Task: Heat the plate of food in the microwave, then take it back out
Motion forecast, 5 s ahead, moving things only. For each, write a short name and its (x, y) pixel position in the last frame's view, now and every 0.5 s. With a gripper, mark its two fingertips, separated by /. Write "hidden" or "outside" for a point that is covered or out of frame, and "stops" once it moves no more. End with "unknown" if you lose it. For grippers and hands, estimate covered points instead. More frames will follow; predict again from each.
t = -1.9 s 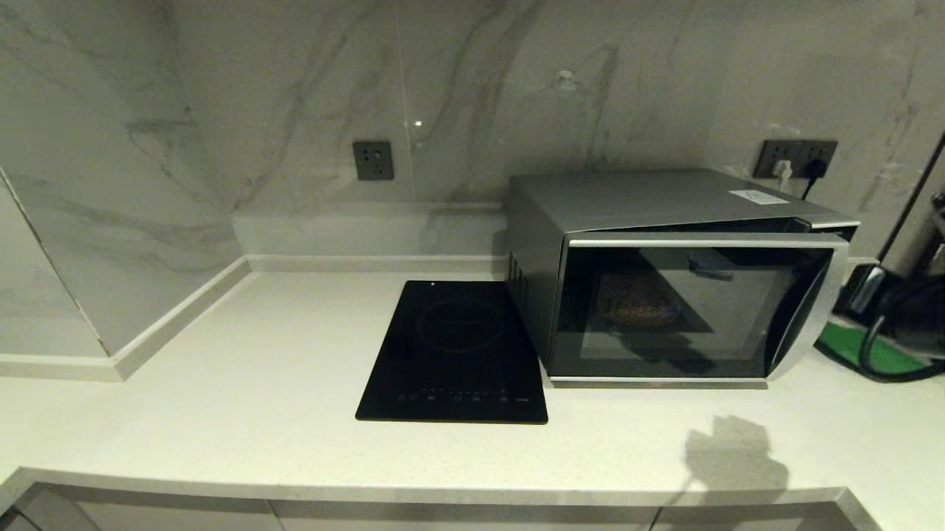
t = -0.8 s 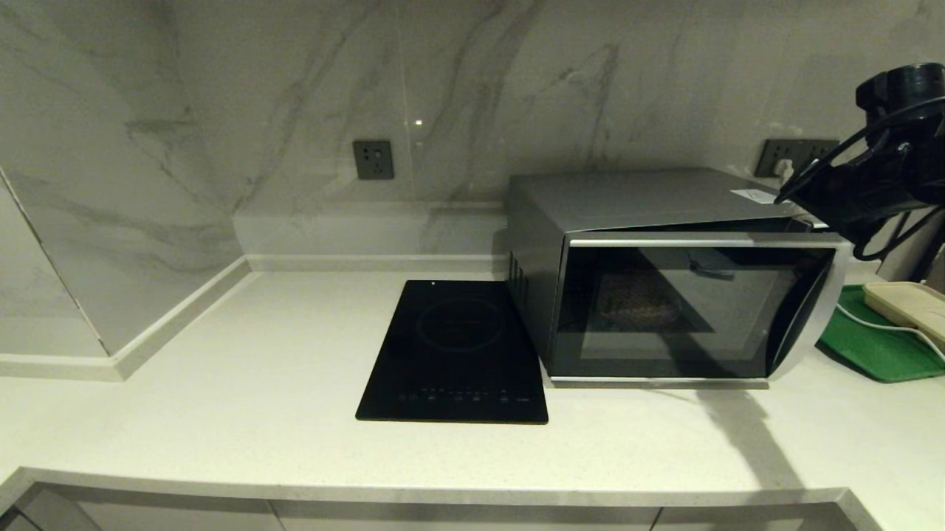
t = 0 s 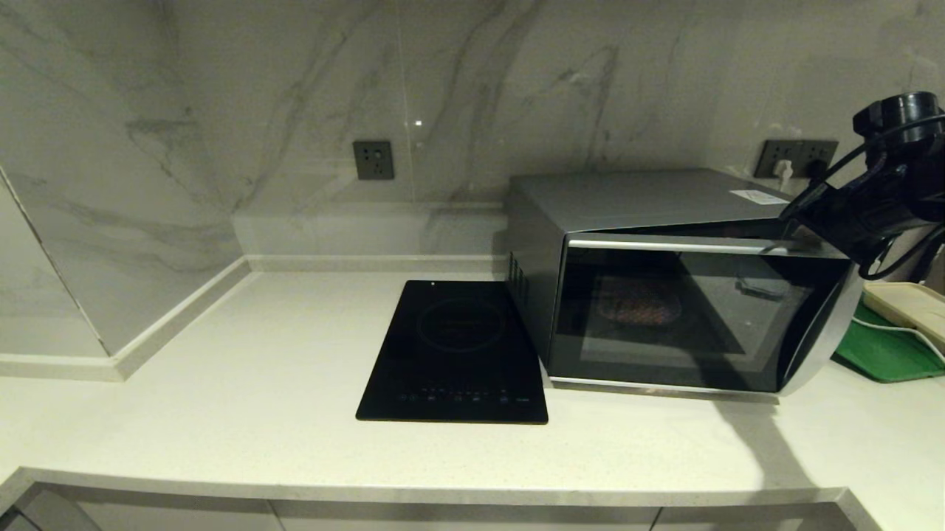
microwave door: (697, 316) (714, 329) (729, 353) (726, 374) (712, 395) (682, 409) (653, 416) (635, 419) stops
robot's right gripper: (800, 256)/(801, 257) (826, 271)/(828, 272) (864, 302)/(866, 303) (896, 347)/(899, 348) (931, 386)/(933, 387) (921, 362)/(923, 364) (820, 331)/(821, 333) (739, 314)/(762, 347) (713, 311)/(750, 348) (689, 317)/(737, 349) (673, 315)/(720, 344)

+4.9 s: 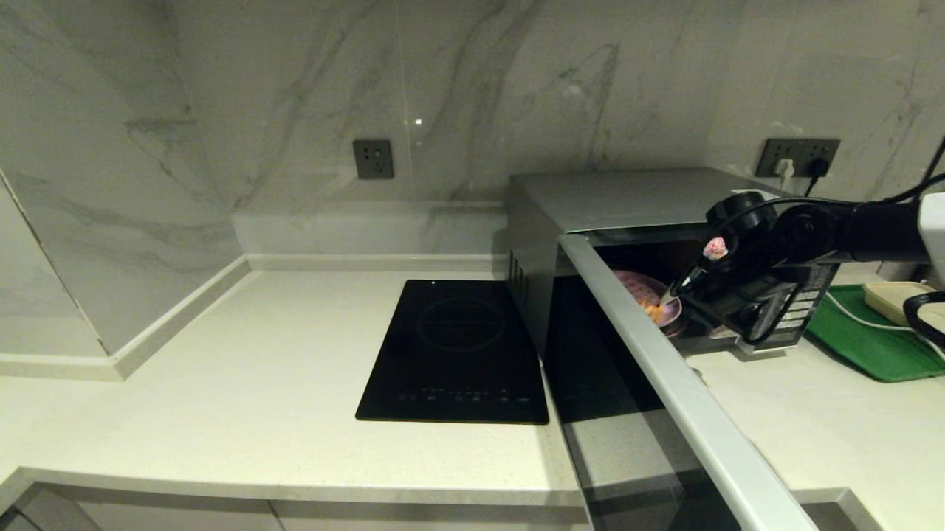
robot's right gripper: (677, 314)/(724, 344) (672, 319)/(719, 347) (677, 323)/(724, 352) (677, 332)/(724, 360) (673, 328)/(720, 355) (674, 326)/(722, 349) (672, 328)/(721, 351) (672, 332)/(720, 355) (685, 337)/(701, 345) (693, 338)/(695, 339) (691, 327)/(692, 328)

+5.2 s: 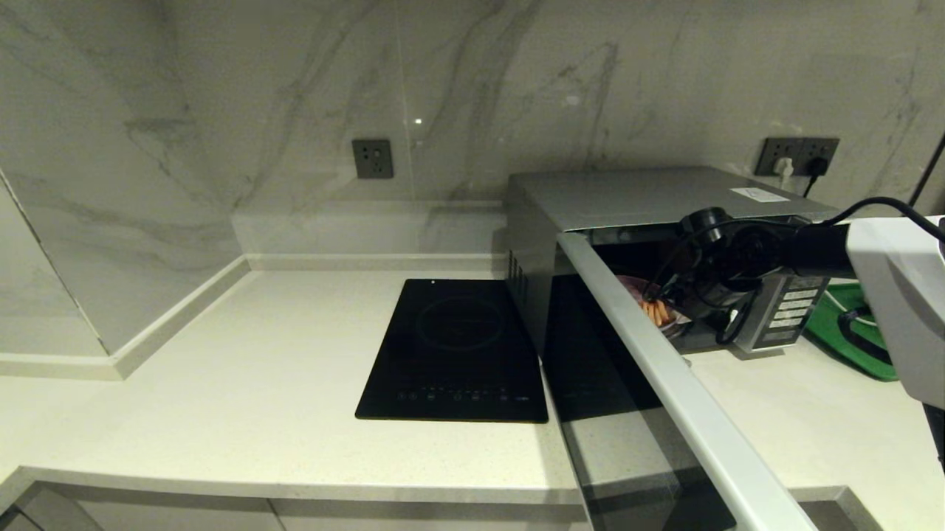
purple plate of fries: (629, 302) (638, 289) (647, 284) (657, 290) (673, 303) (713, 320) (806, 352) (872, 384) (920, 416) (930, 435) (927, 447)
robot's right gripper: (688, 322)/(690, 323) (700, 310)/(701, 310) (709, 307)/(710, 308) (714, 314)/(715, 315) (736, 332)/(737, 333) (787, 358)/(789, 359) (887, 403)/(889, 404) outside outside outside outside

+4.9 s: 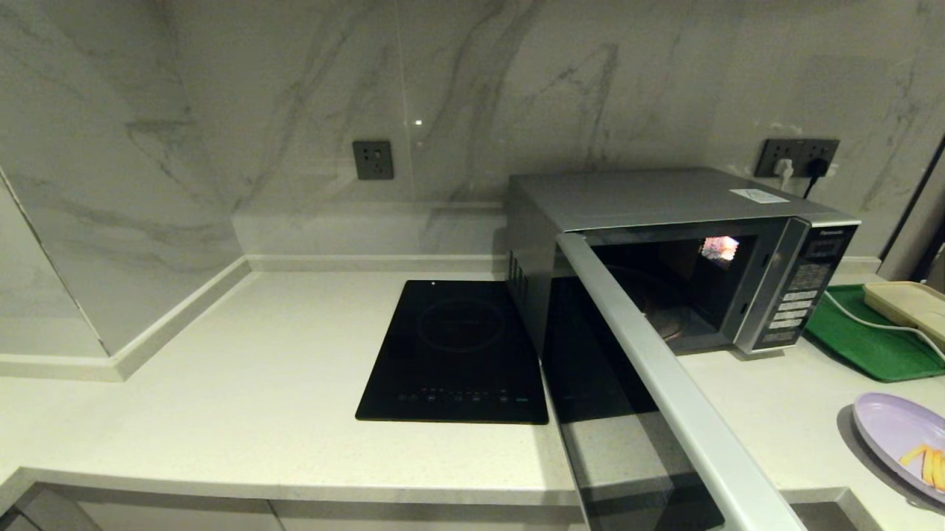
robot's right gripper: outside outside outside outside outside outside outside outside (924, 420)/(924, 420) (790, 404)/(790, 403) (728, 451)/(729, 449)

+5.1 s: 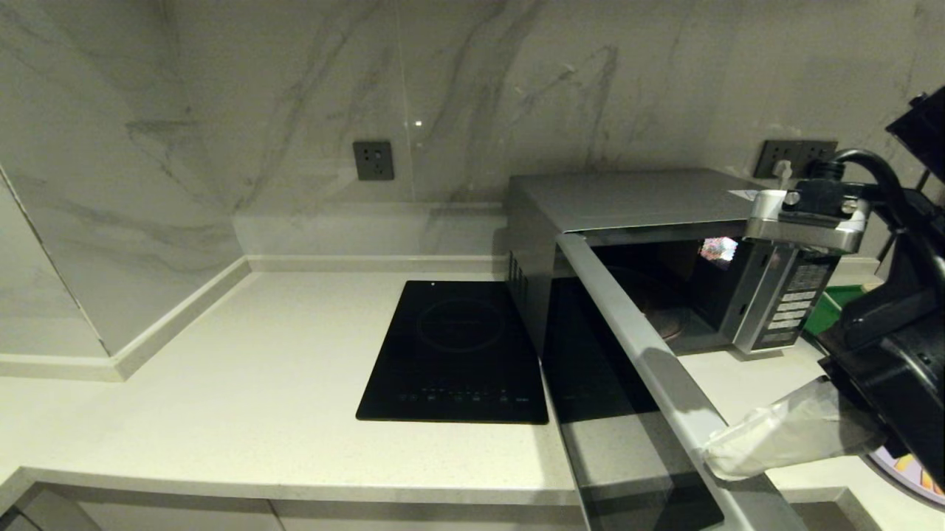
microwave door: (633, 419) (658, 413) (683, 408) (709, 396) (727, 376) (726, 353) (710, 329) (691, 312) (682, 304) stops
robot's right gripper: (718, 461)/(719, 460) (701, 470)/(702, 468) (717, 444)/(719, 443) (747, 377)/(749, 376) (797, 369)/(800, 369) (823, 333)/(826, 333) (815, 301)/(817, 301) (809, 276)/(811, 277) (795, 262)/(797, 263) (785, 249)/(786, 250) (779, 248)/(781, 249)

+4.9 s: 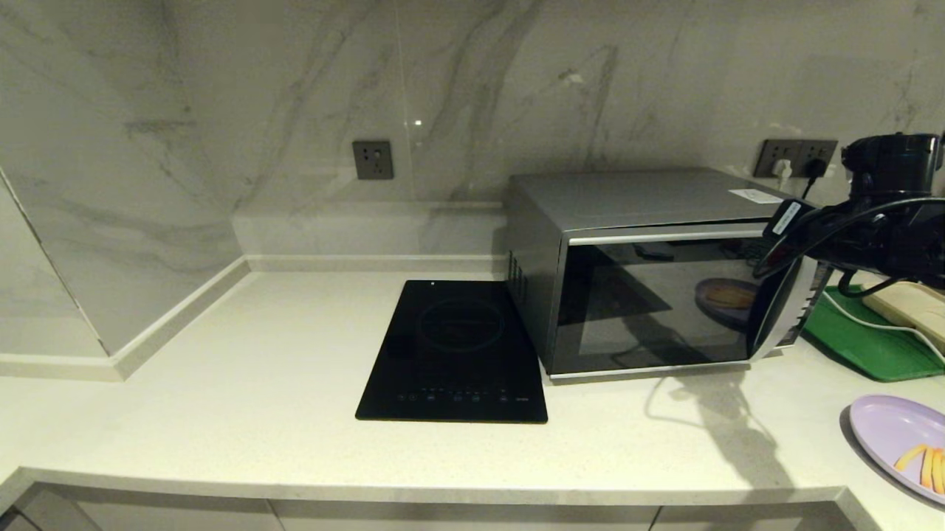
robot's right gripper: (781, 248)/(782, 248) (773, 255)/(774, 256) (773, 249)/(774, 250) (819, 241)/(821, 242) outside outside outside outside outside (745, 250)/(747, 250) (779, 242)/(780, 243)

